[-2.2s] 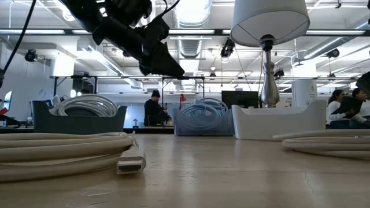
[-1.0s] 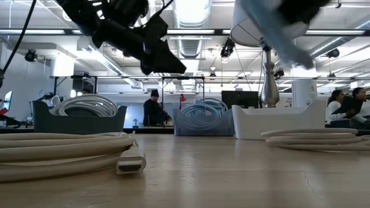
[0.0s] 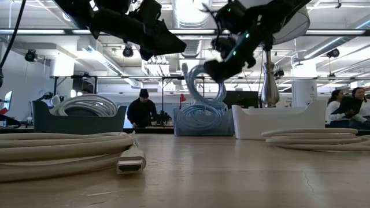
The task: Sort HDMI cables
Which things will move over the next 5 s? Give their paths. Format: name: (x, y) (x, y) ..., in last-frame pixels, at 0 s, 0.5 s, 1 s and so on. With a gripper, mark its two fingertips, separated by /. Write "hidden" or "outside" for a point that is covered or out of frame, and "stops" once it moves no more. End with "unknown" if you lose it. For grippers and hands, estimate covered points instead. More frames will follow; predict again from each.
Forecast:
coiled blue cable: (205, 86) (200, 104) (200, 110) (201, 113) stops
coiled white cable: (317, 140) (317, 140) (317, 140) (317, 140) (317, 140) (317, 140) (317, 141) (315, 140) (297, 83) (283, 55) (287, 80)
robot's left gripper: (183, 51)/(184, 48) (181, 56)/(183, 53) (181, 57)/(182, 54) (180, 59)/(181, 57) (179, 62)/(180, 59) stops
robot's right gripper: (218, 82)/(219, 81) (209, 101)/(210, 100) (211, 97)/(214, 94) (229, 84)/(232, 85) (274, 71)/(277, 73) (308, 123)/(307, 124) (314, 145)/(313, 145) (317, 150)/(318, 151) (289, 77)/(289, 77) (254, 43)/(254, 43) (265, 85)/(266, 85)

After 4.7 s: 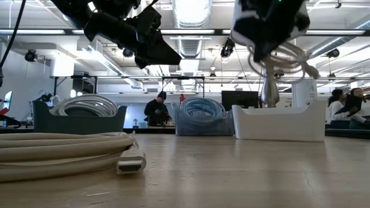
coiled white cable: (280, 61) (292, 96) (292, 101) (286, 102) (282, 106) (282, 115) stops
coiled white cable: (64, 157) (64, 157) (64, 157) (64, 157) (64, 157) (64, 157) (64, 157) (64, 157) (64, 157) (65, 157) (92, 149)
white plastic bin: (279, 122) (287, 122) (292, 123) stops
robot's left gripper: (178, 64)/(179, 61) (178, 64)/(179, 61) (178, 64)/(179, 61) (178, 64)/(179, 61) (178, 64)/(179, 61) (177, 65)/(179, 62) (165, 61)/(162, 55) (109, 99)/(101, 94) (136, 82)/(126, 77) (131, 137)/(104, 138) (129, 146)/(122, 148)
robot's right gripper: (256, 60)/(257, 60) (265, 98)/(266, 97) (267, 105)/(268, 105) (260, 101)/(261, 101) (261, 104)/(265, 102) (243, 91)/(249, 88) (226, 75)/(232, 75) (228, 81)/(234, 80) (226, 80)/(231, 80) (226, 83)/(231, 82) (220, 90)/(225, 90)

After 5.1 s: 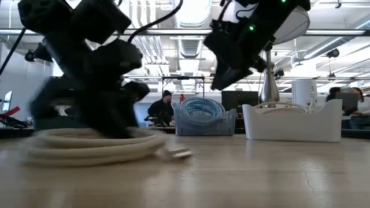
coiled white cable: (98, 147) (173, 111) (187, 92) (203, 99) (227, 98) (272, 80) (283, 99) (292, 114) stops
robot's left gripper: (139, 138)/(133, 141) (171, 93)/(171, 96) (181, 72)/(182, 75) (181, 71)/(183, 75) (181, 74)/(184, 80) (180, 76)/(183, 82) (179, 77)/(183, 83) (179, 77)/(183, 83) (138, 98)/(130, 98) outside outside
robot's right gripper: (213, 88)/(218, 88) (187, 70)/(191, 72) (192, 80)/(196, 82) (196, 82)/(197, 82) (221, 82)/(221, 82) (271, 67)/(272, 66) (290, 94)/(292, 93) (283, 80)/(287, 76) (238, 51)/(243, 54) (237, 56)/(241, 58) (233, 51)/(237, 53)

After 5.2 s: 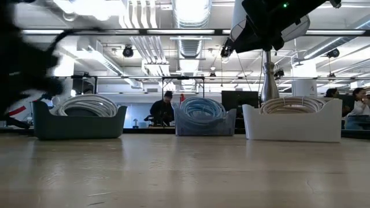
coiled white cable: hidden (154, 70) (160, 76) (164, 76) (167, 76) (171, 76) (179, 81) (228, 104) (221, 126) (212, 135) (212, 135)
robot's left gripper: outside (148, 52)/(148, 53) (159, 55)/(160, 56) (158, 57)/(158, 57) (162, 54)/(162, 54) (165, 55)/(165, 55) (165, 56)/(168, 58) (165, 57)/(170, 61) (164, 58)/(169, 62) (165, 60)/(170, 64) (165, 64)/(170, 68)
robot's right gripper: (232, 49)/(236, 51) (210, 47)/(212, 51) (191, 55)/(194, 59) (194, 56)/(197, 60) (193, 58)/(195, 63) (193, 58)/(194, 60) (199, 61)/(200, 62) (222, 61)/(223, 62) (237, 46)/(237, 46) (219, 82)/(219, 83) (220, 132)/(219, 131)

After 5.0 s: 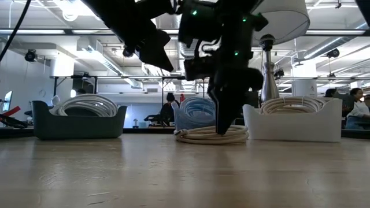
coiled white cable: (212, 135) (215, 134) (226, 120) (249, 84) (278, 67) (305, 82) (306, 92) (299, 99) stops
robot's left gripper: (165, 64)/(170, 68) (158, 74)/(162, 79) (154, 73)/(156, 77) (153, 72)/(155, 76) (153, 72)/(155, 76) (153, 72)/(155, 76) (154, 72)/(157, 75) (155, 68)/(157, 72) (124, 29)/(125, 30) (103, 45)/(102, 43) (92, 27)/(89, 23)
robot's right gripper: (220, 132)/(219, 131) (222, 145)/(221, 143) (231, 125)/(231, 125) (251, 62)/(251, 62) (281, 46)/(281, 46) (304, 79)/(304, 79) (286, 105)/(287, 102) (272, 79)/(273, 78) (274, 46)/(274, 46) (281, 11)/(276, 15) (299, 13)/(294, 17)

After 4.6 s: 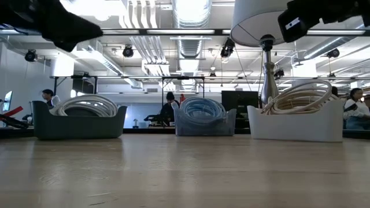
robot's left gripper: (102, 33)/(100, 29) (90, 32)/(86, 29) (88, 30)/(85, 27) (88, 32)/(84, 29) (88, 40)/(85, 37) (77, 57)/(71, 56) (68, 62)/(60, 61) (78, 66)/(72, 64) stops
robot's right gripper: (292, 2)/(287, 6) (299, 11)/(295, 14) (305, 27)/(300, 30) (310, 25)/(305, 29) (319, 32)/(314, 35) (317, 40)/(310, 43) stops

